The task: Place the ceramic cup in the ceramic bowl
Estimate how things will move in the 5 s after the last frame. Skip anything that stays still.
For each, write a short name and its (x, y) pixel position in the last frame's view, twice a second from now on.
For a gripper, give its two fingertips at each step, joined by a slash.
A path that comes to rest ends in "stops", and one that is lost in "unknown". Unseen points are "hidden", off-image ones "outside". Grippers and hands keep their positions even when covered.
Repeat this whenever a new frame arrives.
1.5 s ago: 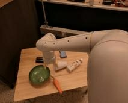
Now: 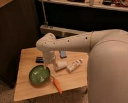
white ceramic cup: (60, 66) (60, 66) (60, 66) (60, 66) (60, 66) (60, 66) (60, 66) (59, 66) (57, 67) (54, 67) (49, 69)
robot's right gripper: (45, 68)/(58, 66) (45, 67)/(58, 66) (51, 58)/(62, 59) (53, 58)/(63, 61) (54, 62)/(64, 66) (56, 60)/(65, 66) (56, 61)/(64, 66) (54, 62)/(63, 67) (53, 63)/(62, 68) (52, 65)/(58, 68) (52, 63)/(52, 63)

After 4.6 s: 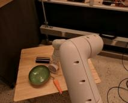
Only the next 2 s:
white ceramic cup: (54, 67) (48, 69) (43, 70) (40, 71) (39, 71)
robot's right gripper: (52, 65)/(57, 67) (51, 62)/(52, 62) (46, 64)/(46, 64) (38, 71)/(42, 70) (33, 70)/(45, 69)

